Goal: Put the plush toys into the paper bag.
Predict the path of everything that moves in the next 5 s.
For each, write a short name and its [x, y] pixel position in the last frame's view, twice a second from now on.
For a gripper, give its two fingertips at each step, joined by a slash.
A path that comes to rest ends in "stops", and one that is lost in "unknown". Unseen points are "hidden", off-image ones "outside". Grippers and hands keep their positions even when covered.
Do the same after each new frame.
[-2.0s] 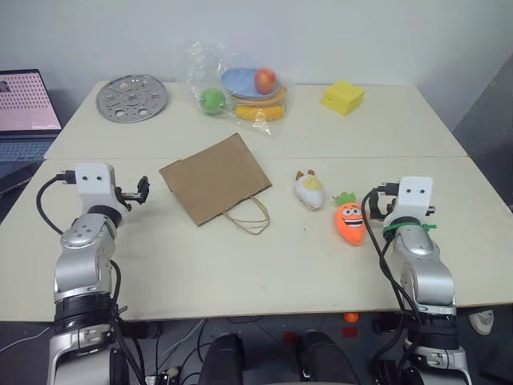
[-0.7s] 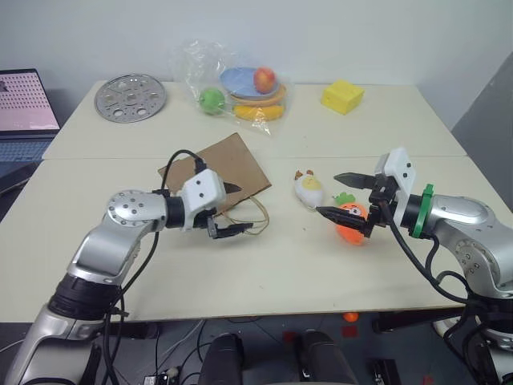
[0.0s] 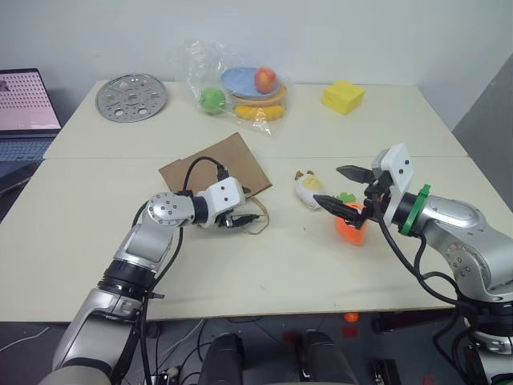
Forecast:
brown paper bag: [216, 179] [216, 176] [219, 172] [218, 175] [218, 185] [212, 178] [207, 172] [214, 167] stops
orange carrot plush toy: [350, 220] [350, 220] [350, 220] [350, 220] [350, 220] [350, 220] [350, 220] [350, 220] [350, 220] [350, 220] [326, 201]
left gripper: [251, 191]/[260, 217] [256, 187]/[258, 190] [245, 154]/[247, 157] [247, 140]/[248, 144] [236, 126]/[237, 130] [207, 95]/[209, 99] [205, 99]/[208, 104] [216, 121]/[219, 126] [220, 124]/[223, 128] [224, 130]/[226, 134] [225, 126]/[227, 130]
right gripper: [313, 197]/[336, 169] [309, 195]/[333, 168] [276, 193]/[288, 179] [245, 179]/[248, 176] [241, 201]/[244, 197] [241, 202]/[244, 198] [241, 192]/[244, 188] [270, 154]/[273, 150] [331, 209]/[366, 197] [345, 237]/[367, 229] [329, 219]/[337, 214]

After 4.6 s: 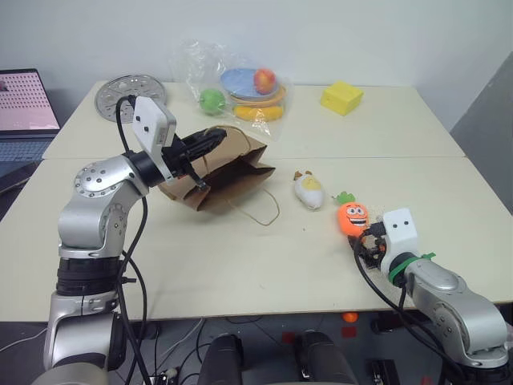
orange carrot plush toy: [352, 218] [320, 197] [285, 179] [243, 177] [223, 177] [220, 177] [218, 179] stops
white and yellow plush toy: [309, 190] [309, 190] [309, 190] hidden [309, 190] [309, 190] [309, 190] [305, 188] [298, 184] [275, 180] [247, 172]
left gripper: [224, 130]/[226, 134] [225, 125]/[227, 129] [227, 121]/[229, 125] [231, 122]/[233, 126] [236, 124]/[238, 128] [236, 124]/[238, 128] [232, 128]/[234, 132] stops
right gripper: [349, 236]/[358, 231] [324, 215]/[332, 209] [295, 197]/[302, 191] [253, 192]/[259, 186] [233, 188]/[240, 180] [228, 185]/[242, 168] [255, 188]/[279, 169] [295, 197]/[321, 186] [297, 195]/[310, 189] [280, 194]/[288, 188] [252, 183]/[261, 177]

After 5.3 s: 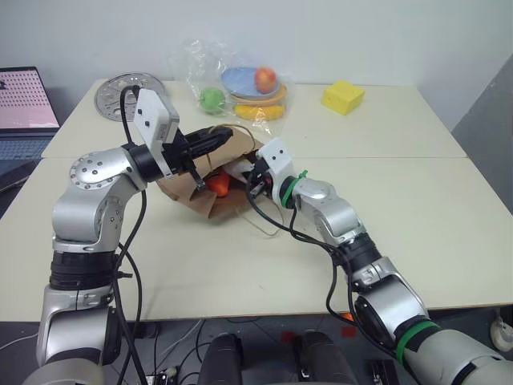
brown paper bag: [216, 172] [217, 173] [218, 174] [220, 174] [220, 173] [222, 165] [217, 170] [211, 180] stops
orange carrot plush toy: [216, 180] [216, 180] [217, 181] [219, 181] [220, 181] [224, 173] hidden hidden hidden hidden hidden
white and yellow plush toy: [238, 168] [240, 171] [241, 174] [244, 176] [244, 176] [240, 155] hidden hidden [220, 164] stops
left gripper: [231, 129]/[232, 133] [232, 130]/[234, 134] [234, 130]/[235, 134] [234, 131]/[236, 135] [233, 132]/[235, 136] [221, 102]/[224, 106] [205, 97]/[208, 102] [187, 102]/[190, 107] [164, 133]/[189, 152] [151, 176]/[189, 195] [166, 193]/[208, 208]
right gripper: [243, 175]/[251, 168] [246, 193]/[259, 179] [248, 211]/[267, 189] [244, 240]/[264, 214] [261, 228]/[264, 224] [269, 174]/[271, 171] [245, 156]/[248, 153] [211, 152]/[214, 148] [211, 160]/[225, 135] [232, 158]/[246, 119] [251, 186]/[262, 145]

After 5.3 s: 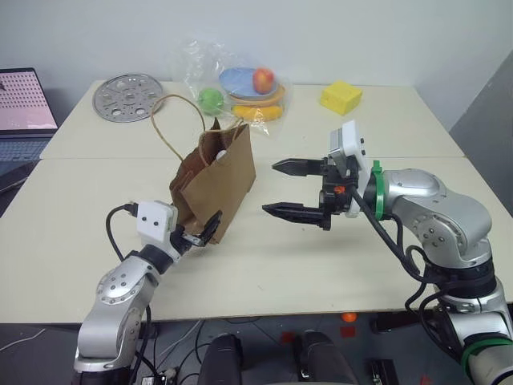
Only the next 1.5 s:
brown paper bag: [213, 183] [215, 179] [245, 182] [289, 205]
left gripper: [178, 200]/[221, 211] [201, 200]/[208, 203] [221, 194]/[225, 197] [256, 202]/[256, 205]
right gripper: [262, 207]/[272, 167] [263, 205]/[275, 165] [282, 196]/[293, 155] [309, 187]/[318, 144]

